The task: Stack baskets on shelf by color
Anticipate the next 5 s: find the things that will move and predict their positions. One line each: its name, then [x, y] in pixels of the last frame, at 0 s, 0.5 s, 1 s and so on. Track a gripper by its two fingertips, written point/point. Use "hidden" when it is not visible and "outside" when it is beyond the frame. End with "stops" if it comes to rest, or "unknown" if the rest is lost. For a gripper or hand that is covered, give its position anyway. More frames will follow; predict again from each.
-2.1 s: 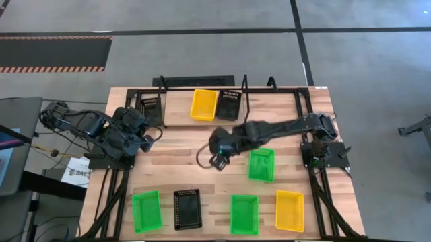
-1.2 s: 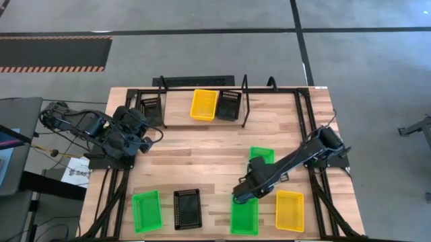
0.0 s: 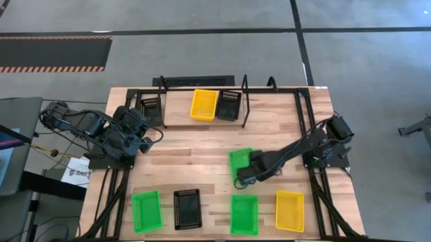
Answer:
green plastic basket: [243, 165] [204, 120] [189, 124] [197, 159] [204, 166] [203, 162] stops
robot's left gripper: [150, 126]/[150, 126] [142, 120]/[142, 121] [141, 120]/[141, 120] [143, 120]/[143, 121] [144, 122]/[144, 123] [145, 123]/[145, 123] [145, 123]/[145, 123] [153, 132]/[153, 132] [177, 162]/[177, 162] [190, 177]/[191, 177] [196, 177]/[196, 177]
robot's right gripper: [254, 174]/[255, 174] [215, 122]/[215, 122] [191, 124]/[191, 124] [213, 169]/[213, 169] [217, 167]/[217, 167] [215, 162]/[216, 161] [210, 159]/[214, 155] [222, 146]/[226, 141] [246, 130]/[249, 124] [264, 113]/[267, 107] [264, 113]/[267, 107]

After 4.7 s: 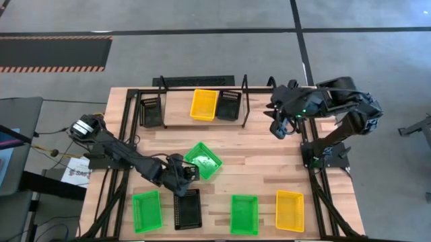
green plastic basket: [203, 161] [203, 161] [203, 161] [203, 161] [203, 161] [205, 159] [201, 147] [176, 122] [178, 114] [179, 99] [179, 100]
robot's left gripper: [193, 173]/[194, 173] [203, 179]/[203, 179] [190, 167]/[189, 167] [190, 164]/[188, 166] [194, 161]/[190, 165] [192, 166]/[191, 169] [206, 158]/[206, 158] [184, 138]/[184, 138] [186, 126]/[186, 126] [187, 112]/[187, 112] [190, 102]/[190, 102]
robot's right gripper: [264, 113]/[267, 107] [264, 113]/[267, 107] [261, 111]/[264, 104] [254, 109]/[257, 103] [254, 109]/[257, 103] [254, 109]/[257, 104] [257, 110]/[259, 105] [265, 109]/[268, 104] [271, 95]/[272, 95] [298, 74]/[298, 74] [328, 66]/[328, 66]

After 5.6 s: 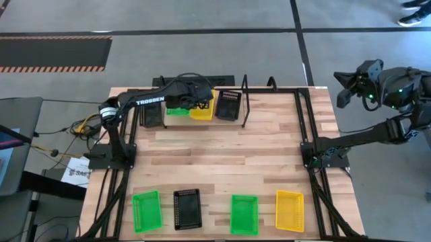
robot's left gripper: [190, 103]/[190, 103] [187, 100]/[187, 100] [191, 104]/[191, 104] [190, 107]/[190, 107] [190, 106]/[190, 106] [190, 105]/[190, 105] [193, 109]/[193, 109] [191, 109]/[193, 109] [188, 105]/[194, 106] [186, 106]/[192, 108] [186, 114]/[192, 116]

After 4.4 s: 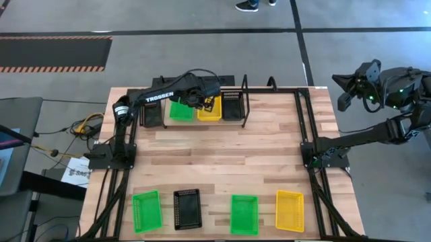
robot's left gripper: [189, 102]/[195, 104] [188, 116]/[194, 118] [160, 111]/[164, 111] [139, 124]/[141, 124] [137, 115]/[139, 115] [142, 117]/[144, 117] [142, 115]/[144, 114] [135, 111]/[136, 110] [138, 114]/[140, 113] stops
robot's right gripper: [330, 78]/[330, 77] [330, 78]/[330, 78] [330, 78]/[330, 78] [322, 82]/[322, 82] [294, 94]/[294, 94] [289, 101]/[289, 101] [289, 104]/[289, 104] [294, 101]/[294, 101] stops

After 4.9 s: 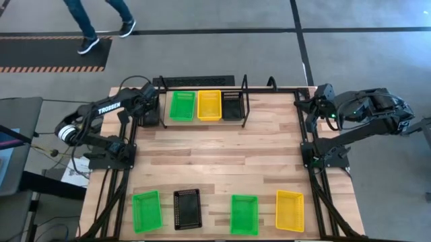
black plastic basket: [150, 112] [150, 112] [150, 112] [150, 112] [151, 114] [139, 106] [149, 108] [192, 136] [209, 165] [215, 170] [220, 161]
robot's left gripper: [140, 116]/[142, 115] [138, 111]/[139, 110] [134, 114]/[141, 113] [138, 116]/[144, 116] [139, 118]/[139, 118] [126, 110]/[126, 110] [133, 96]/[133, 96] [185, 120]/[185, 120] [202, 161]/[202, 161] [214, 159]/[214, 159] [214, 152]/[214, 152]
robot's right gripper: [293, 104]/[293, 104] [293, 104]/[293, 104] [293, 104]/[293, 104] [293, 104]/[293, 104] [293, 104]/[293, 104] [293, 104]/[293, 104] [293, 104]/[293, 104] [289, 106]/[289, 106] [278, 113]/[278, 113] [273, 121]/[273, 121] [273, 121]/[273, 121]

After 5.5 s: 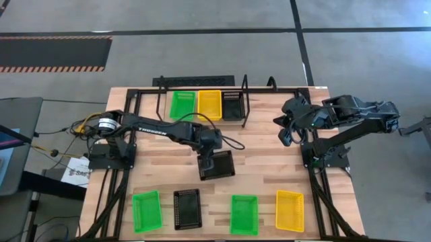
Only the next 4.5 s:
robot's left gripper: [212, 154]/[212, 154] [211, 154]/[211, 154] [214, 149]/[215, 153] [201, 134]/[203, 139] [187, 147]/[191, 153] [169, 146]/[173, 151] [157, 140]/[160, 145] stops
robot's right gripper: [273, 122]/[273, 122] [272, 122]/[272, 122] [272, 122]/[272, 122] [270, 129]/[270, 129] [246, 135]/[247, 134] [222, 154]/[222, 152] [207, 160]/[207, 153] [210, 158]/[210, 151] [215, 158]/[215, 153] [219, 149]/[219, 149]

